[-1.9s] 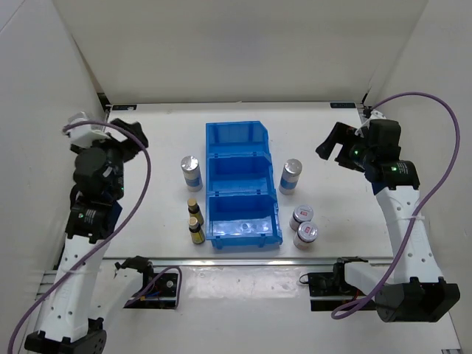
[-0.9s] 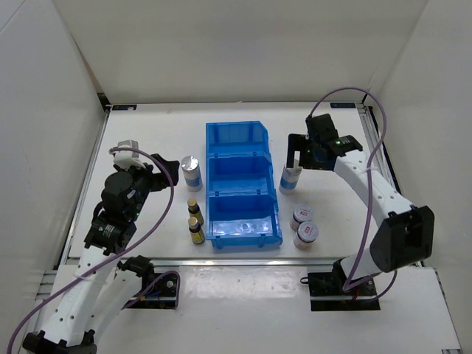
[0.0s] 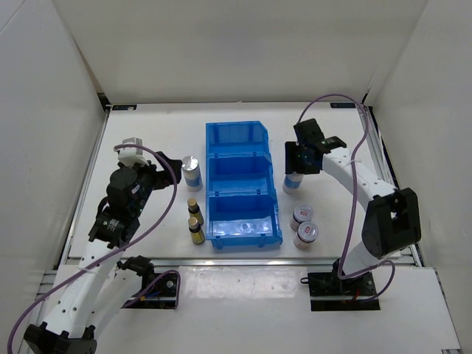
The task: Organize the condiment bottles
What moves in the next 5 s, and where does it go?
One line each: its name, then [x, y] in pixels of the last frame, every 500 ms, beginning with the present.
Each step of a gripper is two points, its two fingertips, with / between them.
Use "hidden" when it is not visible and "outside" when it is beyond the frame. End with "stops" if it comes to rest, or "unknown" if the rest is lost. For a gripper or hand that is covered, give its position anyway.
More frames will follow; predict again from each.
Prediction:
silver-lidded shaker with blue label: [294, 176] [293, 164] [275, 180] [262, 207] [262, 215] stops
silver-lidded shaker with blue label: [192, 173] [192, 173] [192, 173] [192, 173] [192, 173] [192, 173] [192, 173] [192, 173] [182, 148] [215, 159] [233, 191]
robot's left gripper: [156, 165]/[180, 161] [157, 164]/[180, 160] [156, 166]/[179, 160] [155, 168]/[178, 161] [156, 168]/[179, 162] [168, 169]/[191, 166] [171, 167]/[195, 164] [180, 169]/[199, 168] [169, 160]/[187, 157] [199, 135]/[216, 142] [222, 190]/[237, 199]
robot's right gripper: [288, 172]/[305, 172] [296, 159]/[315, 159] [267, 173]/[284, 167] [259, 208]/[273, 200] [252, 216]/[275, 205] [264, 189]/[289, 179] [269, 200]/[294, 190] [269, 200]/[295, 190] [269, 200]/[294, 190] [277, 197]/[304, 190] [291, 192]/[319, 190]

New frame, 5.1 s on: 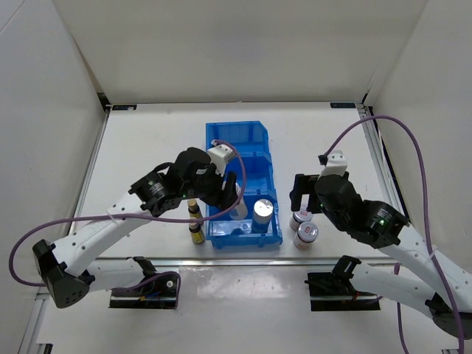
silver-lidded shaker with blue label: [235, 201] [231, 213] [232, 215] [225, 222] stops
robot's left gripper: [224, 192]/[239, 201] [222, 198]/[237, 207] [224, 198]/[241, 208] [220, 190]/[242, 202] [210, 182]/[233, 195] [208, 211]/[230, 224] [207, 220]/[230, 232] [204, 219]/[227, 231] [206, 221]/[227, 231] [209, 221]/[227, 231] [211, 220]/[227, 229]
robot's right gripper: [291, 193]/[320, 191] [291, 197]/[320, 197] [287, 205]/[314, 207] [285, 208]/[312, 209] [286, 213]/[312, 215] stops

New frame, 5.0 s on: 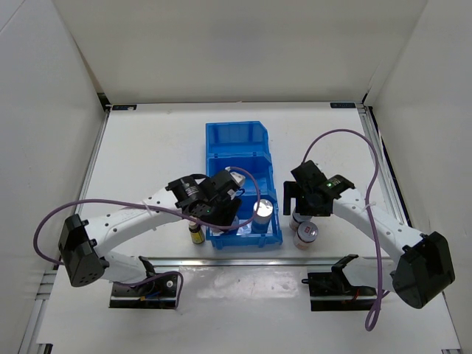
robot's left gripper: [212, 219]/[228, 228] [217, 209]/[236, 221] [220, 201]/[241, 214] [210, 211]/[232, 223] [208, 218]/[229, 229] [211, 220]/[227, 229] [213, 216]/[229, 225] [213, 213]/[229, 222] [211, 209]/[232, 221] [205, 190]/[230, 201] [153, 179]/[182, 179]

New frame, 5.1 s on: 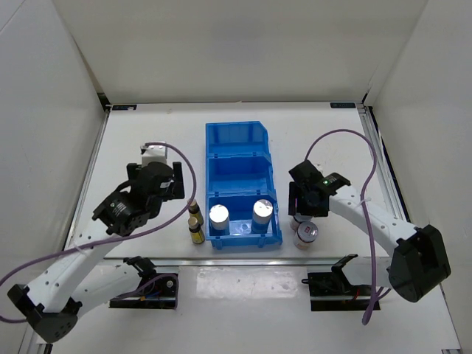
short jar with white lid: [301, 218] [297, 201] [285, 167] [263, 175] [258, 177] stops
short jar with white lid: [305, 235] [305, 235] [305, 235] [305, 235] [305, 235] [305, 235] [305, 235] [305, 235] [306, 235] [287, 196] [259, 157]
robot's right gripper: [294, 213]/[314, 214] [300, 203]/[319, 203] [279, 161]/[299, 159] [256, 172]/[274, 168] [251, 175]/[268, 171] [283, 151]/[311, 151] [298, 203]/[324, 211] [292, 226]/[315, 238] [298, 227]/[314, 237] [303, 198]/[320, 207] [240, 149]/[258, 148]

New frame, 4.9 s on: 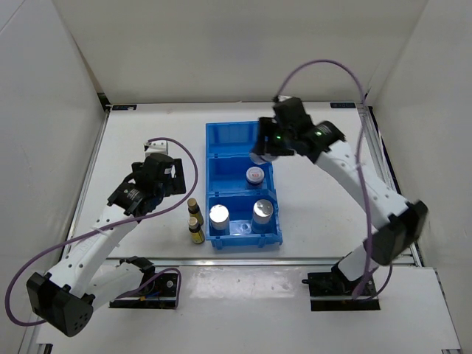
short jar with white lid: [264, 153] [242, 173] [233, 176] stops
robot's left gripper: [152, 184]/[178, 182] [152, 184]/[179, 182] [152, 184]/[178, 182] [157, 183]/[183, 182] [171, 188]/[194, 190] [178, 194]/[201, 196] [179, 206]/[201, 209] [182, 215]/[203, 215] [185, 218]/[201, 218] [186, 219]/[200, 219] [187, 218]/[196, 218]
robot's right gripper: [256, 150]/[274, 150] [228, 176]/[244, 171] [225, 179]/[241, 175] [223, 150]/[248, 144] [268, 185]/[294, 179] [270, 194]/[295, 186] [271, 198]/[296, 191] stops

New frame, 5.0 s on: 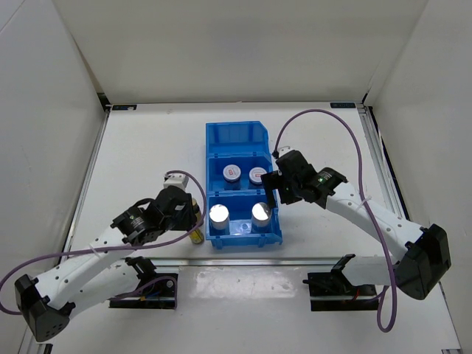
small bottle with yellow label: [194, 232] [195, 210] [200, 181] [228, 146] [245, 115] [252, 134] stops
robot's left gripper: [187, 218]/[196, 218] [186, 206]/[196, 207] [193, 161]/[203, 163] [227, 129]/[237, 133] [242, 102]/[251, 104] [250, 122]/[258, 124] [244, 118]/[265, 123] [194, 123]/[221, 129] [180, 183]/[204, 184] [179, 191]/[201, 190] [185, 186]/[193, 185]
robot's right gripper: [268, 201]/[293, 193] [270, 201]/[294, 193] [275, 199]/[301, 192] [292, 197]/[320, 192] [301, 203]/[330, 199] [301, 203]/[330, 200] [300, 205]/[329, 201] [299, 206]/[327, 203] [296, 208]/[325, 204] stops

